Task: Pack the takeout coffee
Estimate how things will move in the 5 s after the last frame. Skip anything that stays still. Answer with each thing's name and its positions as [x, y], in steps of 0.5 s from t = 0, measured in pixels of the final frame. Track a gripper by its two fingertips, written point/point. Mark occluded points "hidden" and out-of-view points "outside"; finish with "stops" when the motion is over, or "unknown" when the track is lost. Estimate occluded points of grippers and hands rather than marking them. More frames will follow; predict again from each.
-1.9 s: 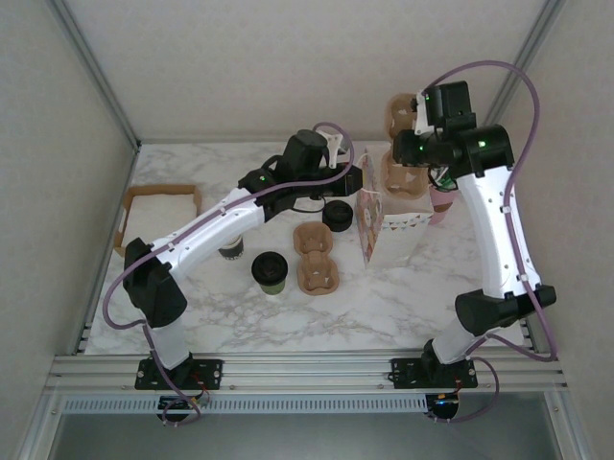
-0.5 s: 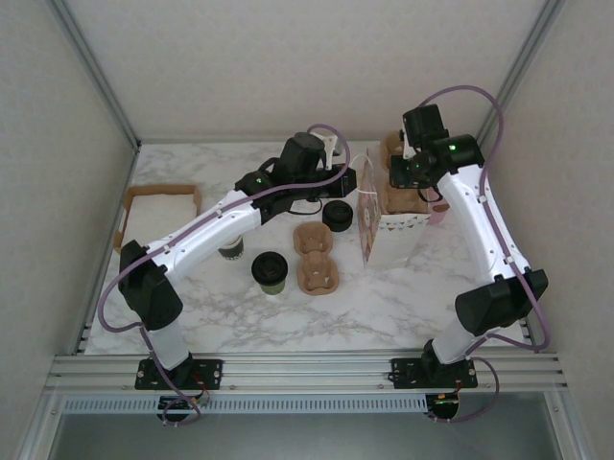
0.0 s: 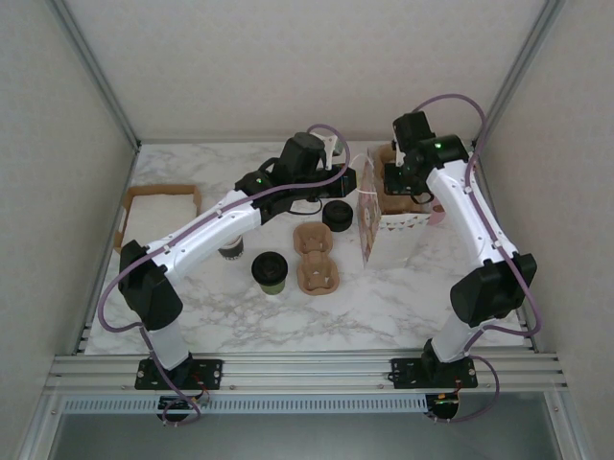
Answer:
brown pulp cup carrier: [395, 186] [393, 196] [391, 201] hidden hidden hidden hidden [379, 242] stops
white paper bag: [393, 213] [393, 213] [392, 213] [390, 213] [381, 216] [377, 216] [381, 216] [385, 223] stops
robot's left gripper: [355, 178]/[356, 178] [354, 178]/[355, 178] [353, 181]/[354, 180] [352, 181]/[352, 181] [337, 179]/[358, 176] [308, 171]/[337, 165] [292, 165]/[320, 158] [288, 166]/[316, 159] [277, 167]/[306, 159] [264, 171]/[293, 162] [239, 205]/[266, 190]
robot's right gripper: [393, 188]/[403, 188] [390, 196]/[399, 196] [386, 209]/[395, 208] [381, 221]/[389, 221] [364, 233]/[373, 232] [359, 237]/[370, 237] [359, 231]/[381, 232] [366, 218]/[395, 221] [372, 198]/[405, 203] [369, 195]/[404, 197] [315, 216]/[349, 201]

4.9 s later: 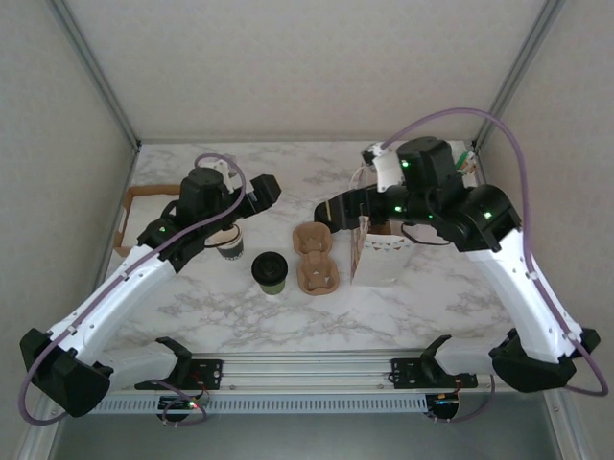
robot's left gripper: [247, 195]/[274, 183] [229, 235]/[244, 224] [223, 249]/[232, 241] [220, 250]/[227, 243] stops
robot's right gripper: [332, 206]/[367, 195] [279, 246]/[308, 225] [272, 267]/[294, 245] [268, 277]/[286, 253] [265, 276]/[283, 251] [263, 279]/[282, 254] [263, 283]/[281, 257] [265, 280]/[285, 256] [263, 270]/[285, 246] [261, 275]/[282, 252] [261, 275]/[281, 252]

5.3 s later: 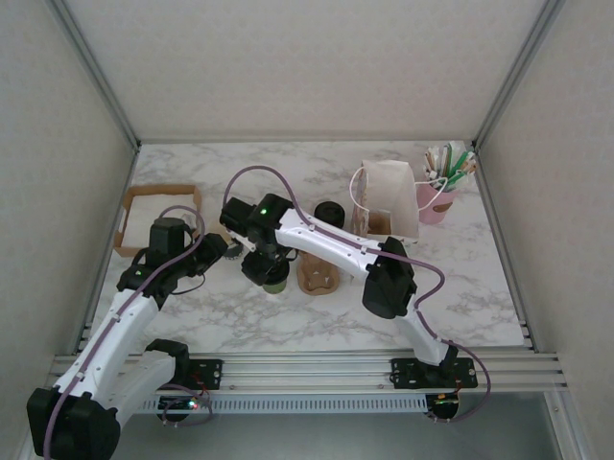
green coffee cup with black lid: [272, 272] [273, 272] [274, 267] [285, 240] [320, 206] [371, 195] [398, 186] [391, 189] [386, 205] [381, 216] [381, 220]
robot's left gripper: [218, 249]/[224, 243] [218, 248]/[223, 242] [213, 233]/[220, 227] [209, 196]/[216, 190] [249, 166]/[255, 162] [310, 151]/[319, 148] [345, 164]/[360, 162] [349, 184]/[356, 184] [346, 201]/[346, 201] [337, 206]/[338, 206] [336, 207]/[337, 207]
robot's right gripper: [262, 276]/[281, 253] [263, 275]/[279, 255] [264, 271]/[281, 252] [276, 245]/[298, 225] [323, 213]/[350, 195] [396, 203]/[427, 191] [397, 190]/[429, 185] [389, 181]/[418, 180] [380, 200]/[408, 198] [373, 210]/[399, 209] [370, 223]/[395, 221]

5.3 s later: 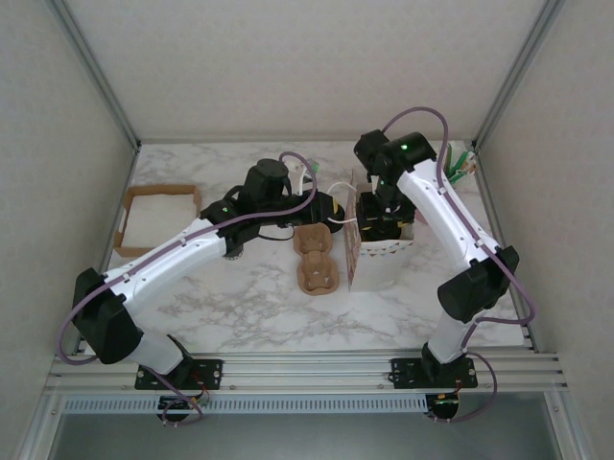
robot's right gripper: [370, 227]/[396, 224] [369, 228]/[394, 226] [371, 234]/[395, 231] [370, 236]/[394, 232] stops

